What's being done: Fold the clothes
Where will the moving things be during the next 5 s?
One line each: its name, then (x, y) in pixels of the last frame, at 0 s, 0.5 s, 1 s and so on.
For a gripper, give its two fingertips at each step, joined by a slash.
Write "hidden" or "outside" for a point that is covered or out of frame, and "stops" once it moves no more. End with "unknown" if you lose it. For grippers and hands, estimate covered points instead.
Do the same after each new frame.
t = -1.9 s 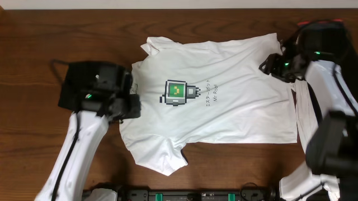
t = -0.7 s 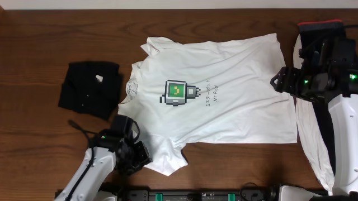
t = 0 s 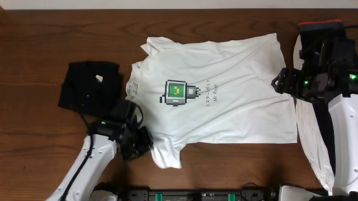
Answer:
white T-shirt with robot print: (211, 97) (213, 93) (213, 91) (213, 91) (213, 91) (213, 91) (213, 91) (213, 91) (213, 92) (213, 90) (212, 86)
robot's left gripper: (152, 149)/(153, 149) (146, 119)/(147, 119) (141, 109)/(141, 109) (140, 110)/(141, 109) (140, 110)/(141, 110) (140, 111)/(141, 111) (140, 112)/(141, 112) (140, 113)/(141, 112) (140, 114)/(140, 114) (140, 107)/(140, 107) (140, 107)/(140, 107)
robot's right gripper: (273, 83)/(291, 90) (273, 83)/(292, 90) (265, 104)/(282, 112) (277, 126)/(293, 137) (283, 130)/(295, 140) (287, 137)/(287, 137) (283, 136)/(289, 142) (285, 141)/(285, 141) (291, 138)/(291, 138) (281, 127)/(281, 127) (288, 122)/(288, 122)

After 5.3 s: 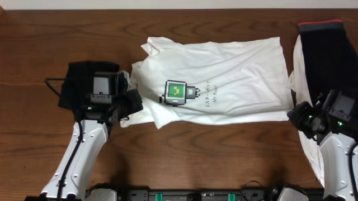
robot's left gripper: (140, 99)/(140, 99) (137, 92)/(137, 92) (138, 88)/(138, 87) (119, 94)/(140, 88) (130, 108)/(146, 103) (130, 86)/(147, 84) (131, 98)/(148, 94) stops
robot's right gripper: (292, 113)/(292, 113) (289, 101)/(289, 101) (291, 92)/(291, 92) (284, 90)/(291, 100) (268, 101)/(275, 110) (258, 92)/(269, 97) (242, 102)/(242, 102) (241, 96)/(241, 96) (245, 84)/(245, 84) (261, 98)/(261, 98) (252, 81)/(252, 81)

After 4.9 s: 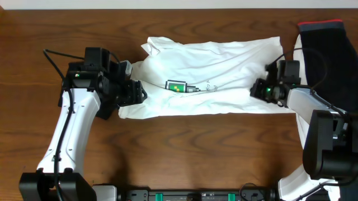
robot's left gripper: (129, 99)/(146, 96) (129, 103)/(146, 100) (141, 102)/(159, 102) (140, 57)/(159, 58) (146, 46)/(162, 48) (150, 51)/(150, 51) (139, 38)/(140, 38) (149, 58)/(150, 58) (154, 80)/(155, 80) (145, 69)/(159, 76) (148, 69)/(159, 73)
robot's right gripper: (251, 88)/(251, 88) (238, 85)/(241, 87) (218, 94)/(225, 94) (236, 64)/(248, 66) (254, 64)/(266, 69) (255, 64)/(268, 69) stops

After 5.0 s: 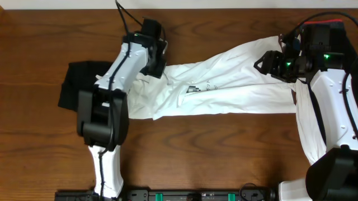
robot's left gripper: (148, 69)/(159, 73) (148, 69)/(148, 70) (129, 74)/(130, 74) (119, 74)/(135, 73) (118, 78)/(134, 77) (117, 80)/(134, 79) (117, 80)/(134, 79) (117, 80)/(134, 79) (123, 86)/(141, 86) (166, 87)/(182, 96) (168, 91)/(183, 101)
robot's right gripper: (255, 66)/(268, 71) (257, 69)/(270, 74) (262, 72)/(276, 77) (258, 58)/(271, 62) (275, 36)/(288, 41) (266, 34)/(278, 39) (264, 38)/(264, 38) (275, 43)/(275, 43) (278, 45)/(278, 45) (271, 45)/(271, 45) (271, 44)/(271, 44)

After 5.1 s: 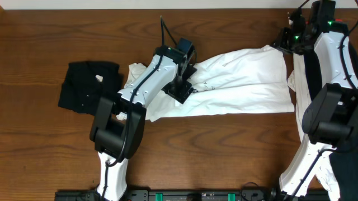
white T-shirt with robot print: (211, 87) (211, 87) (209, 89) (206, 92) (205, 94) stops
robot's left gripper: (169, 90)/(183, 100) (172, 98)/(172, 99) (165, 91)/(166, 91) (155, 97)/(156, 98) (153, 101)/(153, 101) (145, 97)/(156, 106) (137, 91)/(152, 97) (135, 76)/(151, 77) (136, 74)/(148, 76) (130, 75)/(130, 76) (124, 81)/(132, 82)
robot's right gripper: (271, 44)/(271, 44) (271, 44)/(271, 44) (272, 50)/(272, 50) (282, 65)/(282, 65) (286, 73)/(286, 73) (285, 82)/(296, 83) (265, 74)/(275, 77) (256, 61)/(266, 62) (249, 63)/(261, 61) (215, 80)/(226, 77) (195, 108)/(207, 104)

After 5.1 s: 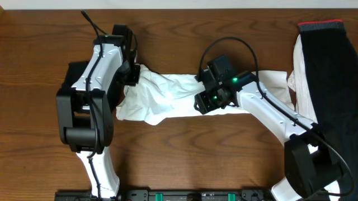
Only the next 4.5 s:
white T-shirt with robot print: (204, 94) (204, 94) (204, 94) (204, 94) (204, 94) (204, 94) (218, 93) (200, 93) (190, 95) (190, 95)
robot's left gripper: (123, 85)/(132, 85) (98, 76)/(120, 77) (83, 85)/(116, 85) stops
robot's right gripper: (196, 107)/(208, 102) (250, 80)/(274, 86) (267, 92)/(285, 102) (280, 86)/(296, 95) (277, 90)/(289, 97) (280, 98)/(280, 98) (301, 80)/(301, 80) (238, 75)/(238, 75) (191, 99)/(196, 97) (217, 79)/(220, 78)

